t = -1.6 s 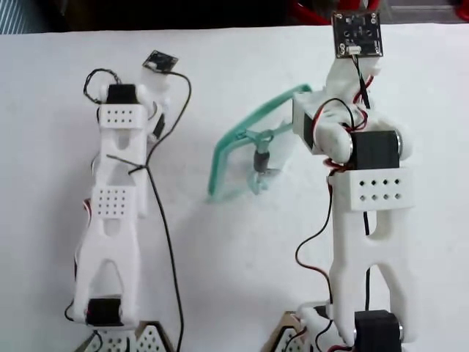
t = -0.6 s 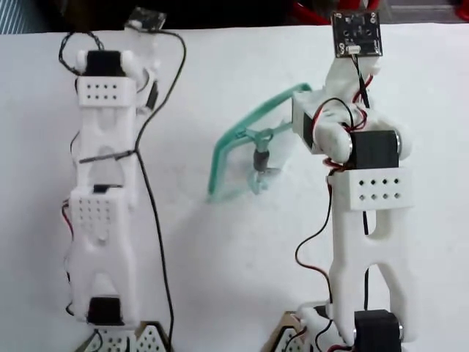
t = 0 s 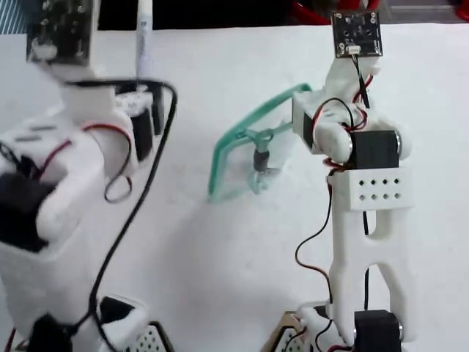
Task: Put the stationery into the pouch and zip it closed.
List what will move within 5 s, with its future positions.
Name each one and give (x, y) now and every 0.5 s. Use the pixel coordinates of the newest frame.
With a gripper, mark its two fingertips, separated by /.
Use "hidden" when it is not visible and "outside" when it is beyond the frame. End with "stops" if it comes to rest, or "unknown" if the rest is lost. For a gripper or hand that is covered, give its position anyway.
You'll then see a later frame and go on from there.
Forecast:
white and lavender pen: (144, 65) (195, 65) (243, 64) (271, 65) (270, 77) (259, 114) (255, 150) hidden hidden hidden hidden
left gripper: (137, 82)/(152, 83) (190, 70)/(211, 73) (237, 61)/(261, 65) (265, 62)/(284, 66) (264, 77)/(283, 80) (264, 101)/(282, 107) (270, 108)/(290, 119) (237, 98)/(264, 110) (194, 119)/(224, 134) (196, 160)/(223, 177) (195, 173)/(223, 191)

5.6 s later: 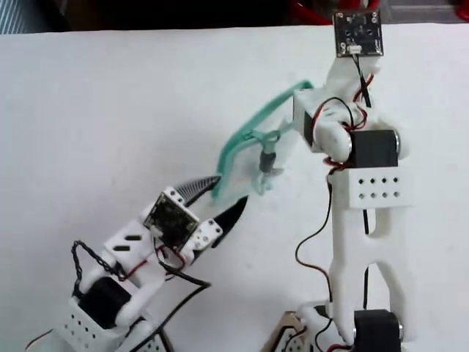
clear pouch with teal trim: (257, 144) (252, 142) (254, 138) (255, 140) (254, 141) (252, 139) stops
left gripper: (221, 177)/(248, 195) (216, 150)/(250, 164) (218, 136)/(232, 136) (223, 147)/(246, 154) (225, 153)/(248, 160) (226, 154)/(243, 158) (226, 154)/(238, 156) (223, 152)/(235, 154) (221, 149)/(231, 153) stops
right gripper: (309, 114)/(316, 111) (300, 114)/(308, 111) (306, 113)/(314, 110) (300, 112)/(307, 109) (291, 111)/(300, 107) (281, 108)/(292, 104) (269, 109)/(285, 104) (256, 115)/(281, 107) (242, 121)/(277, 110) (235, 124)/(274, 112) (239, 122)/(272, 113)

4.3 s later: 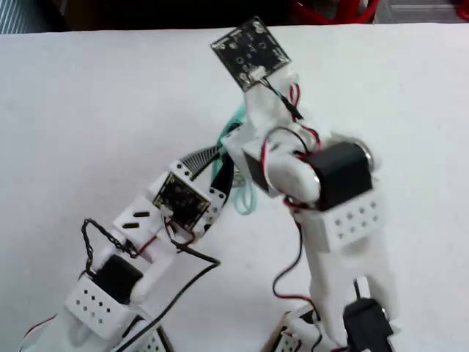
right gripper: (234, 125)/(275, 112) (237, 123)/(273, 113) (241, 121)/(270, 113) (242, 122)/(266, 115) (240, 127)/(258, 120) (240, 128)/(254, 122) (241, 127)/(251, 122) (244, 124)/(253, 120) (251, 117)/(262, 114) (282, 97)/(301, 96) (299, 90)/(333, 89)

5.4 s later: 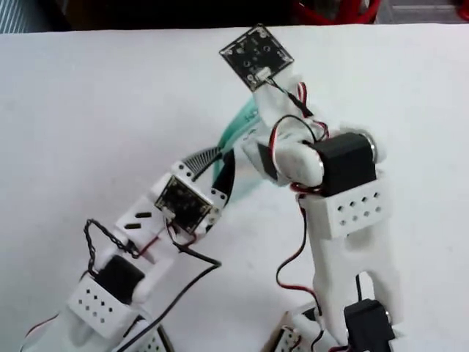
clear pouch with teal trim: (255, 136) (254, 135) (254, 134) (256, 134) (261, 133) (266, 132) (234, 128) (178, 123) (135, 130) (105, 92) (174, 123)
left gripper: (221, 148)/(233, 149) (219, 147)/(230, 148) (219, 147)/(230, 148) (221, 148)/(233, 148) (224, 149)/(235, 150) (226, 150)/(238, 151) (199, 136)/(210, 136) (152, 112)/(161, 109) (124, 74)/(132, 74) (107, 13)/(115, 13) (208, 75)/(216, 77)
right gripper: (260, 124)/(295, 106) (260, 125)/(286, 107) (266, 117)/(279, 106) (281, 99)/(289, 94) (310, 78)/(318, 74) (329, 64)/(337, 62) (334, 67)/(354, 64) (338, 75)/(377, 72) (330, 140)/(368, 138) (329, 163)/(365, 164) (348, 166)/(383, 171)

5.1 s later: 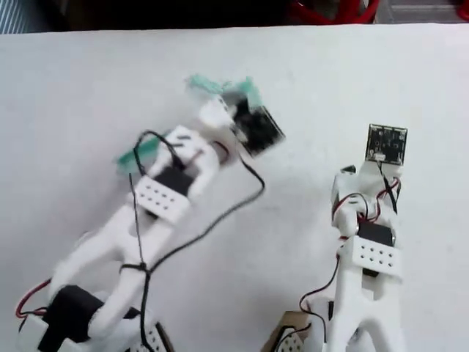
clear pouch with teal trim: (193, 133) (198, 150) (204, 167) (210, 185) (210, 185) (217, 184) (225, 183) stops
white and lavender pen: hidden hidden hidden (211, 175) (212, 175) (219, 174) (229, 171) stops
left gripper: (234, 93)/(242, 96) (189, 111)/(202, 115) (144, 130)/(162, 135) (99, 148)/(122, 154) (100, 185)/(118, 188) (128, 168)/(144, 171) (115, 106)/(134, 108) (45, 9)/(73, 11) (0, 12)/(0, 12) (0, 163)/(0, 161) outside
right gripper: (353, 166)/(388, 172) (359, 167)/(393, 174) (365, 167)/(399, 176) (372, 168)/(405, 179) (372, 168)/(405, 179) (372, 168)/(405, 179) (357, 163)/(392, 169) (320, 148)/(361, 142) (314, 153)/(354, 139) (335, 182)/(342, 180) (335, 188)/(341, 186)

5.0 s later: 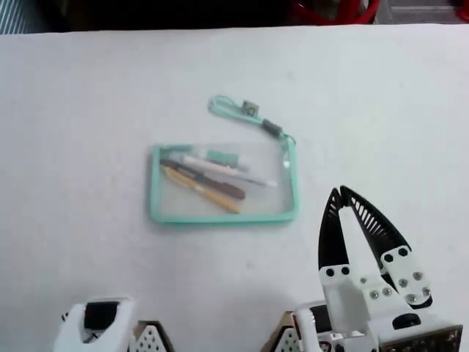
left gripper: outside outside outside (7, 196)/(16, 194) (37, 171)/(42, 170) (79, 158)/(84, 158) (104, 158)/(108, 158) (108, 176)/(113, 176) (113, 209)/(118, 209) (114, 221)/(119, 221) (114, 221)/(119, 221)
right gripper: (335, 188)/(341, 186) (334, 190)/(340, 188) (340, 205)/(347, 202) (348, 222)/(355, 219) (348, 223)/(355, 220) (340, 205)/(347, 203) (323, 173)/(329, 172) (307, 182)/(313, 180) (289, 223)/(296, 221) (292, 242)/(300, 240) (305, 240)/(314, 239)

